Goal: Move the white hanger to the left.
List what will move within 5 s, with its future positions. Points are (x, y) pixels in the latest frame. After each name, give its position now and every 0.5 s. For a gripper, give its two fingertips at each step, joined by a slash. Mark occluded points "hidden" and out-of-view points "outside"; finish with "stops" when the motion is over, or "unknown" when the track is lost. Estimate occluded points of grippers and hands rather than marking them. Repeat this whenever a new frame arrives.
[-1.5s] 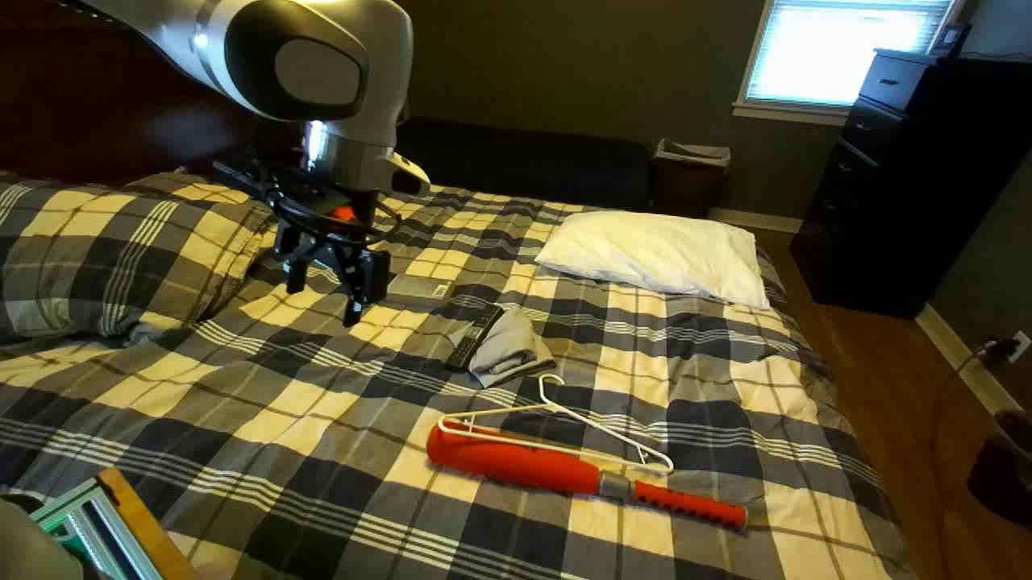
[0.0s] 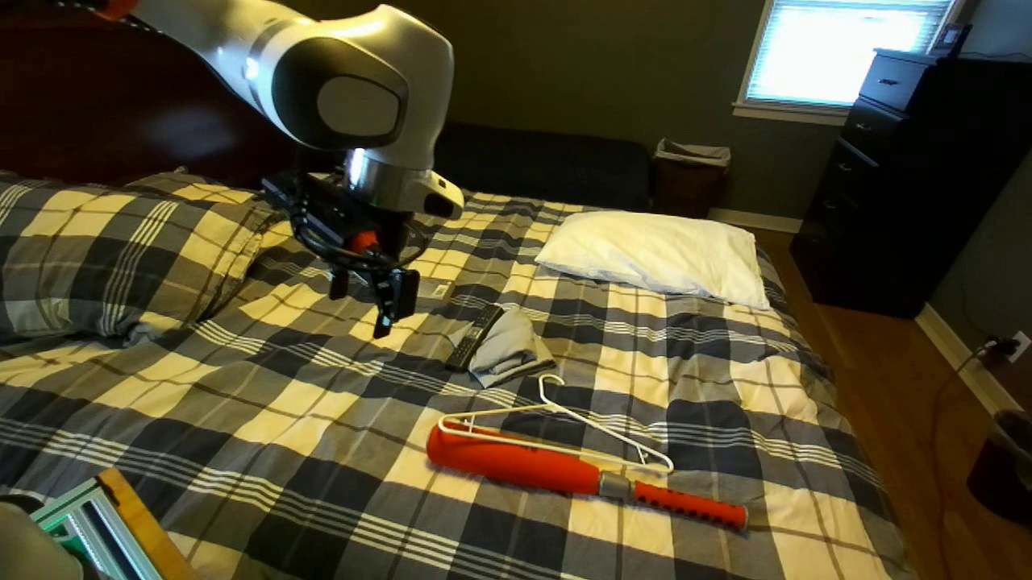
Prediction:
white plastic hanger: (552, 429) (552, 429) (552, 429) (552, 429) (552, 429) (552, 428) (552, 428) (552, 427) (549, 404) (545, 364) (517, 312)
gripper: (381, 336)/(339, 302) (409, 352)/(372, 317) (429, 351)/(390, 319) (488, 377)/(449, 348) (496, 379)/(457, 351) (499, 395)/(462, 368) (502, 416)/(470, 386) (501, 424)/(483, 405) (495, 416)/(493, 413) (493, 392)/(491, 390) (471, 343)/(468, 342)

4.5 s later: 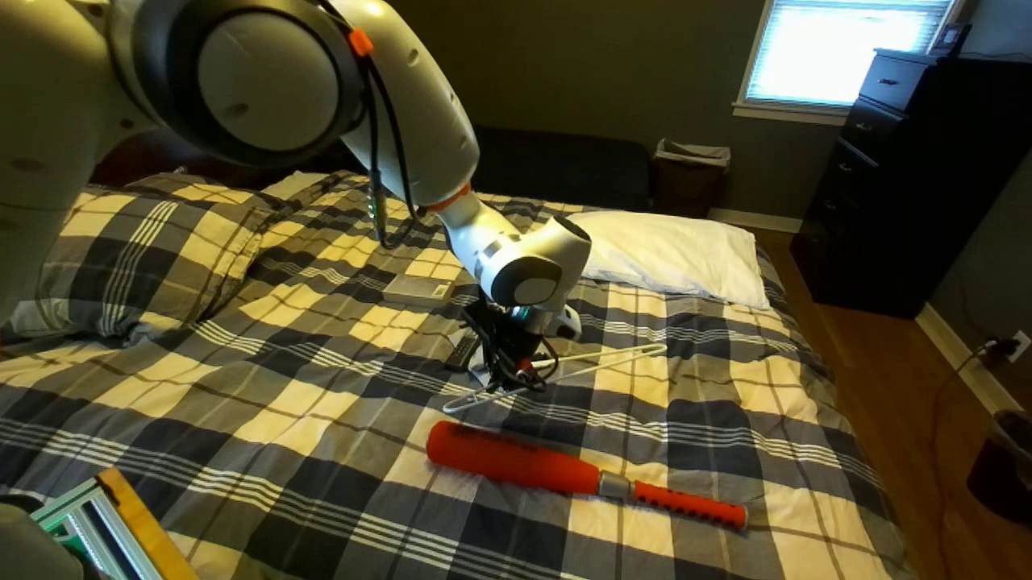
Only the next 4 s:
white plastic hanger: (547, 367) (518, 314) (500, 285) (461, 274) (420, 261) (378, 247) (339, 257) (305, 340) (298, 361)
gripper: (494, 395)/(492, 393) (473, 346)/(471, 345) (458, 327)/(456, 326) (413, 317)/(409, 316) (412, 307)/(409, 307) (362, 281)/(359, 281) (332, 299)/(329, 300) (298, 324)/(287, 324) (340, 308)/(303, 305)

